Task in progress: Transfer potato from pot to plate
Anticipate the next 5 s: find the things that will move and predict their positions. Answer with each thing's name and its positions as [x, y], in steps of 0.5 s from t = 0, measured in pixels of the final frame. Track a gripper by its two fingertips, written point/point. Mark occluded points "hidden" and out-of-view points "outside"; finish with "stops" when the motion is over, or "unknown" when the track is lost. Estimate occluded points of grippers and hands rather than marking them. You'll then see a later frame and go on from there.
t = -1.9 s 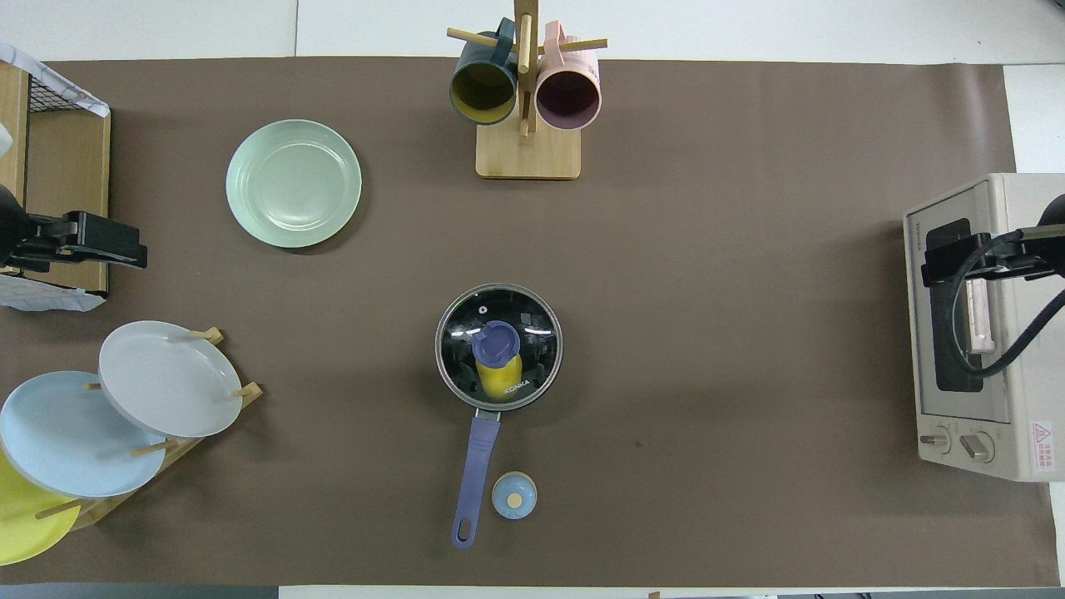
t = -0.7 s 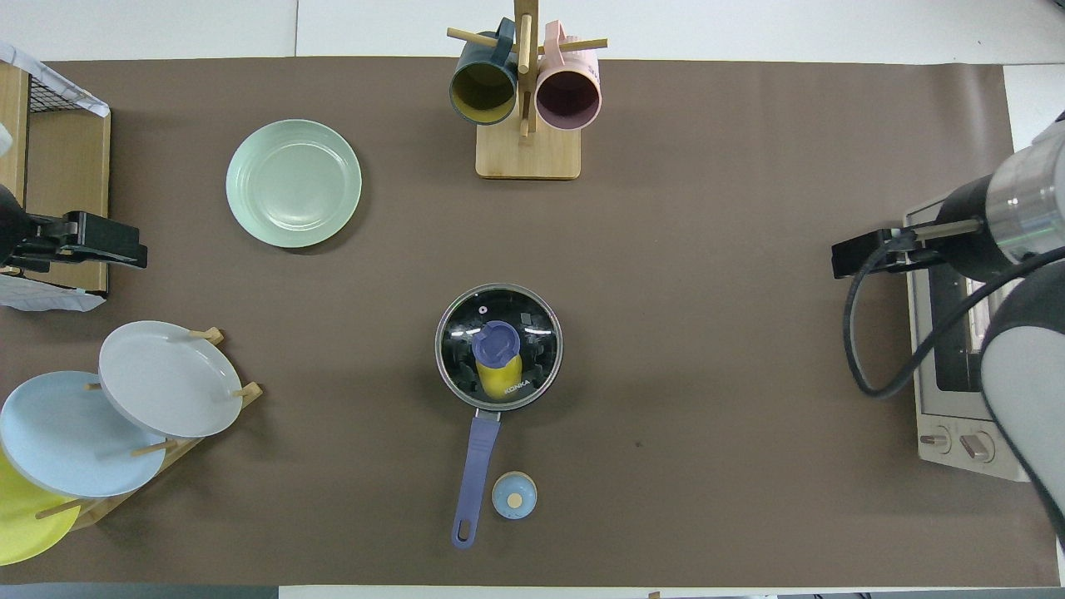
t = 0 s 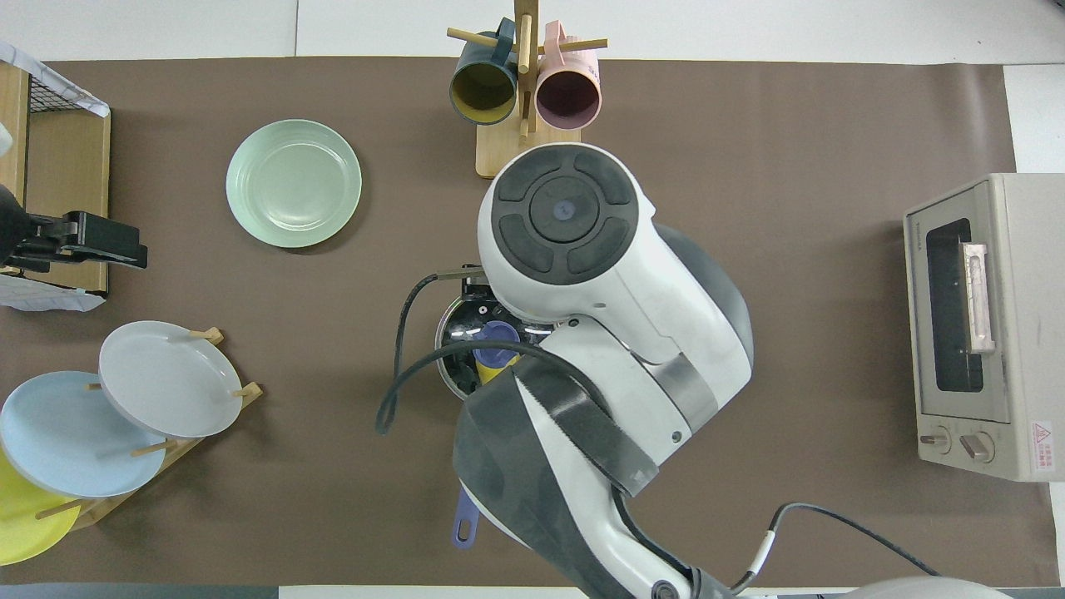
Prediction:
glass lid with blue knob: [498, 346] [498, 346] [498, 346] [498, 346] [498, 345] [506, 332] [585, 276] [759, 252] [807, 259] [807, 286] [807, 293]
robot's left gripper: [136, 255]/[42, 259] [136, 255]/[42, 259] [136, 255]/[42, 259] [136, 255]/[42, 259] [136, 255]/[42, 259] [136, 254]/[42, 259] [184, 253]/[91, 256] [401, 307]/[319, 306] [508, 344]/[440, 342] [522, 337]/[459, 338] [526, 342]/[465, 344]
robot's right gripper: [578, 289]/[498, 291] [533, 307]/[461, 313] [526, 322]/[459, 328] [521, 340]/[456, 347] [515, 340]/[470, 345] [528, 325]/[481, 331] [669, 234]/[620, 242] [800, 228]/[754, 240] [840, 262]/[799, 274] [838, 278]/[795, 290] [877, 252]/[811, 267]

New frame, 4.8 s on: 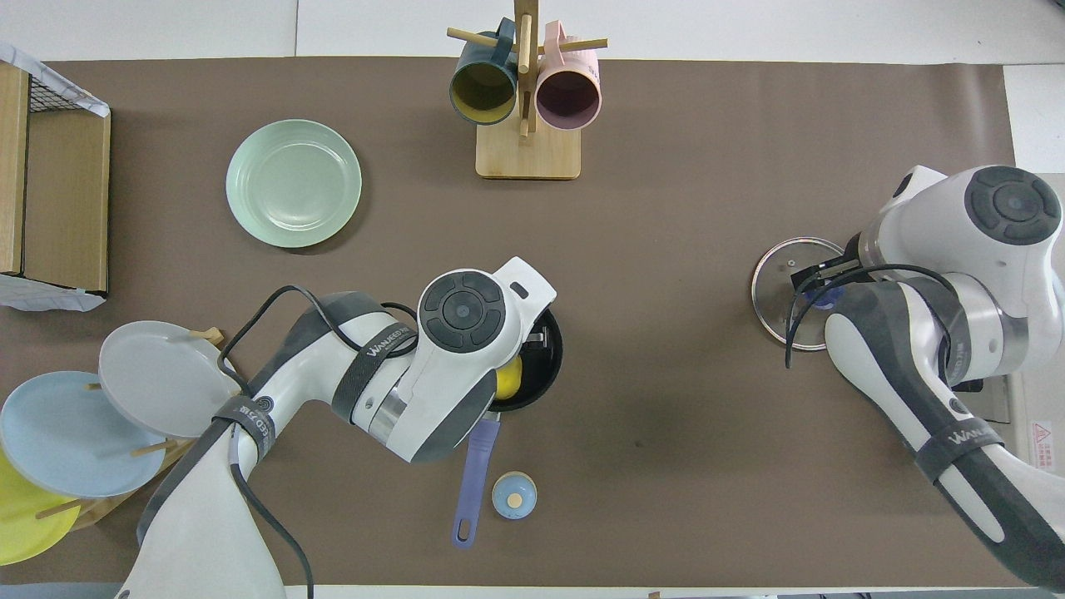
yellow potato: [498, 366] hidden hidden hidden hidden [418, 306] [296, 216] [277, 184] [290, 180] stops
robot's left gripper: [524, 340]/[463, 342] [532, 352]/[472, 353] [536, 361]/[477, 361] [524, 362]/[484, 362] [519, 354]/[478, 355] [438, 279]/[388, 287] [287, 184]/[241, 191] [298, 176]/[258, 177] [304, 176]/[255, 177] [228, 162]/[158, 166] [95, 230]/outside
robot's right gripper: [861, 265]/[800, 282] [931, 226]/[854, 240] [991, 250]/[899, 267] [1035, 271]/[942, 281] [1058, 278]/[961, 283] stops

